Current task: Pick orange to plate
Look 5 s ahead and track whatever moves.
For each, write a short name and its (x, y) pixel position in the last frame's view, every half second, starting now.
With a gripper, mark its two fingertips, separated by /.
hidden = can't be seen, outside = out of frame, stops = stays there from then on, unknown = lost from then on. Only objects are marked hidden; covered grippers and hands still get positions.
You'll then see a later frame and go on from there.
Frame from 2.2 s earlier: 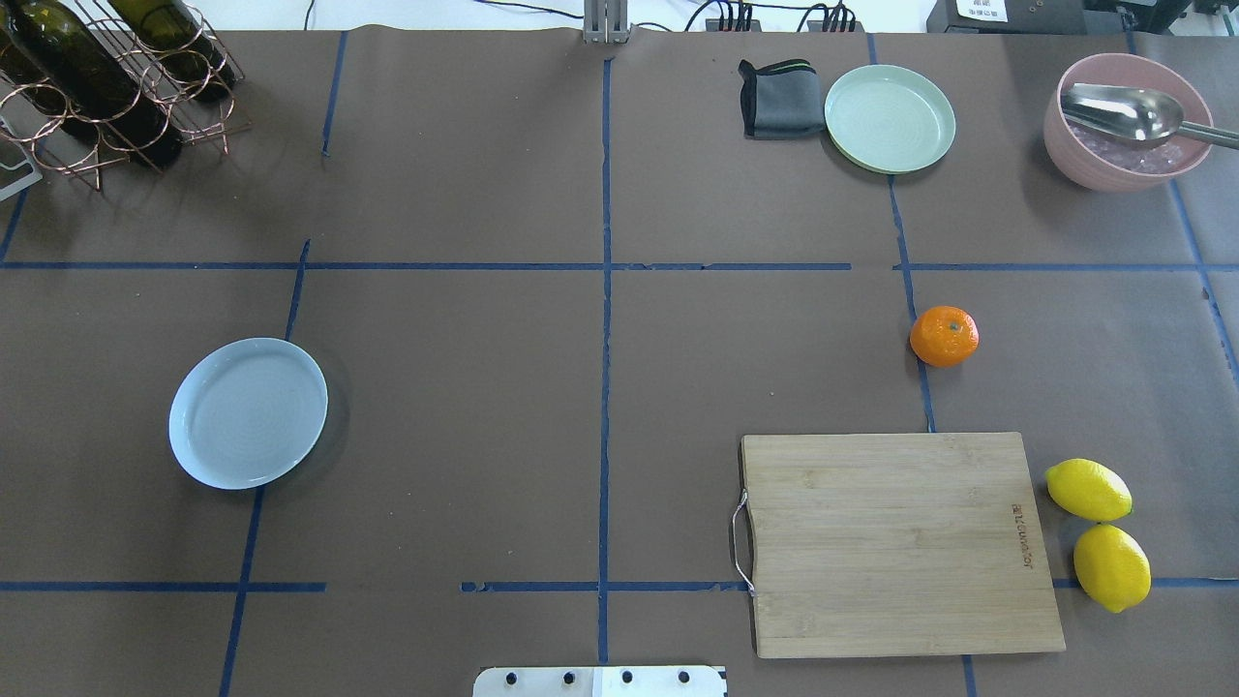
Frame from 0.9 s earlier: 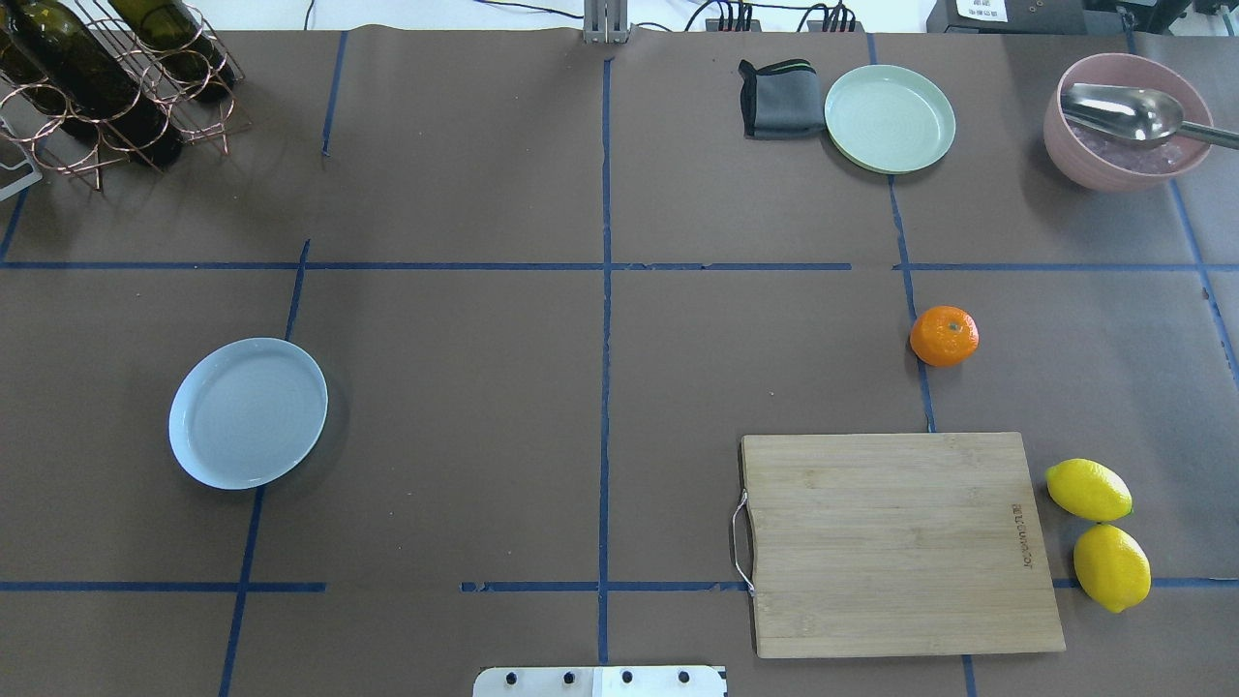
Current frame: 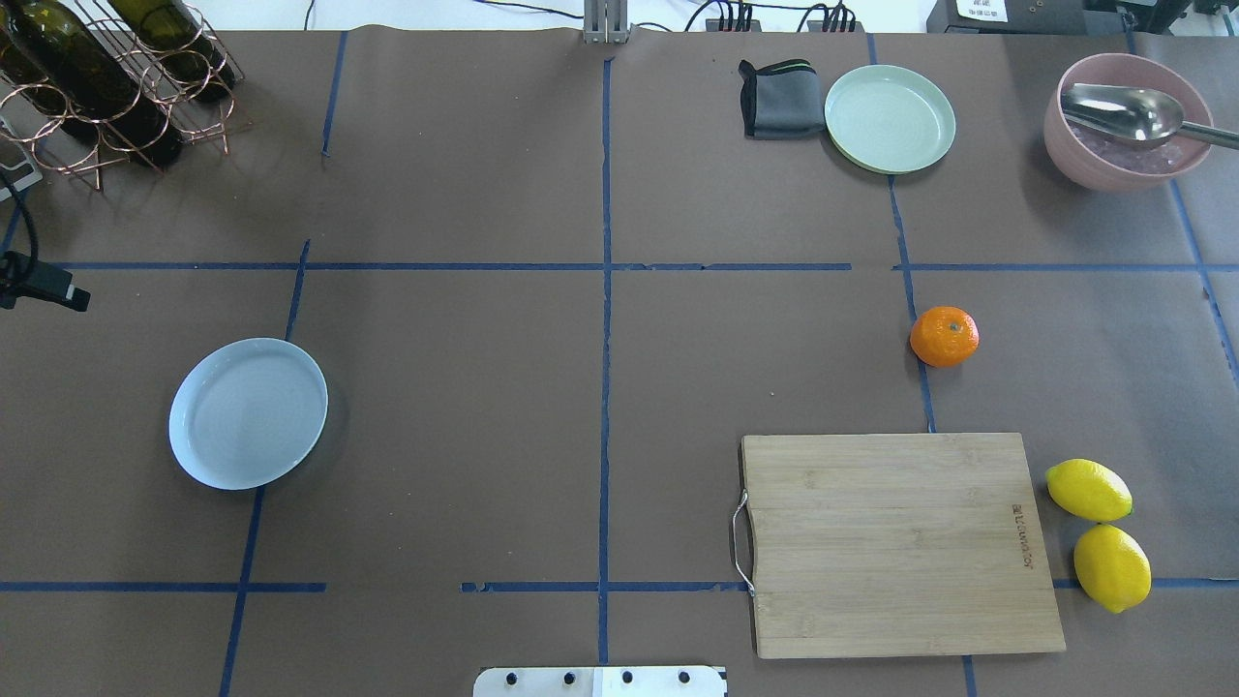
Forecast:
light blue plate: (248, 412) (248, 412) (248, 412) (248, 412) (253, 403) (249, 359) (376, 272) (520, 303) (578, 338) (598, 354) (607, 366)
robot's left gripper: (51, 321)/(120, 320) (123, 383)/(191, 374) (144, 409)/(210, 401) (168, 413)/(202, 408) (182, 407)/(185, 407) (169, 371)/(171, 371) (324, 290)/(326, 289) (465, 334)/(467, 333) (514, 370)/(515, 369) (529, 384)/(531, 383) (507, 374)/(543, 354)
robot's right gripper: outside outside outside outside outside outside outside (1146, 197)/(1221, 208) (1039, 215)/(1113, 229) (1008, 231)/(1082, 243) (978, 261)/(1053, 266)

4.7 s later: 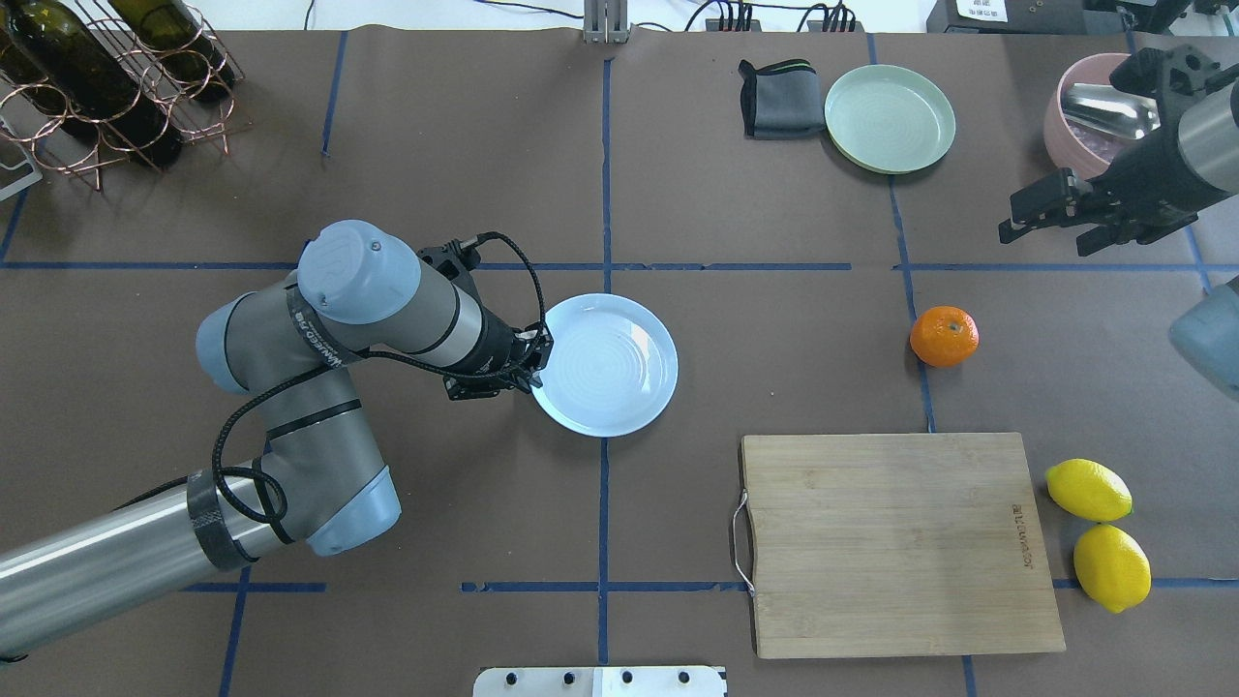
orange: (943, 337) (943, 337) (943, 337) (943, 337) (943, 337) (943, 337) (937, 335) (905, 323) (873, 311) (813, 310) (682, 339)
robot's left gripper: (528, 385)/(535, 381) (494, 364)/(543, 336) (449, 323)/(514, 287) (399, 278)/(462, 239) (381, 263)/(444, 223) (362, 248)/(425, 207) (330, 226)/(396, 192) (226, 193)/(297, 172) (57, 168)/(137, 174) outside outside
robot's right gripper: (1003, 236)/(1077, 247) (967, 273)/(1042, 276) (930, 297)/(1003, 295) (915, 309)/(983, 305) (907, 314)/(974, 309) (911, 324)/(978, 320) (911, 343)/(976, 338) (904, 335)/(958, 330) (837, 309)/(894, 305) (714, 324)/(773, 323) (619, 345)/(676, 344)

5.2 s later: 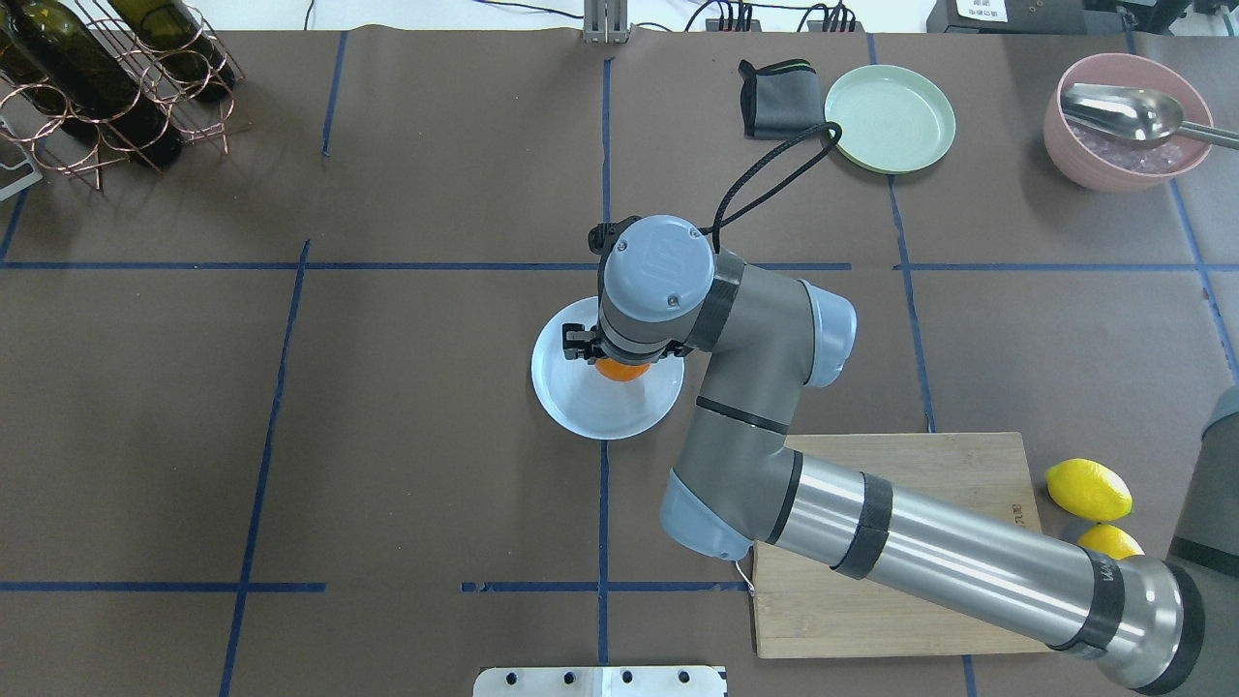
robot's right gripper: (599, 354)/(655, 352) (583, 356)/(646, 355) (577, 333)/(650, 335) (671, 288)/(753, 289) (861, 243)/(944, 233) (1068, 207)/(1146, 192) outside outside outside stops

